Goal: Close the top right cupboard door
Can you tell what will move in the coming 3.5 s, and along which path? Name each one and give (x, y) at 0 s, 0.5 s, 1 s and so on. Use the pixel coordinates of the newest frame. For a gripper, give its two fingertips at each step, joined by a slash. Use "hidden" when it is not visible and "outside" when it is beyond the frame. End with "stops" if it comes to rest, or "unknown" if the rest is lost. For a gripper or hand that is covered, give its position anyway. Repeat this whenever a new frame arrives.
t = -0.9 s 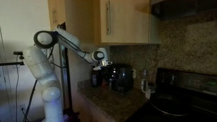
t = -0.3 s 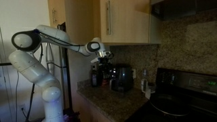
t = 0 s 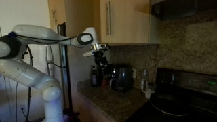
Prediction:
gripper: (106, 69)/(100, 69) (91, 66)/(84, 65) (90, 60)/(86, 57) (94, 51)/(93, 48) (95, 49)/(95, 46) (104, 38)/(106, 33) (114, 30)/(112, 24) (112, 39)/(108, 32)

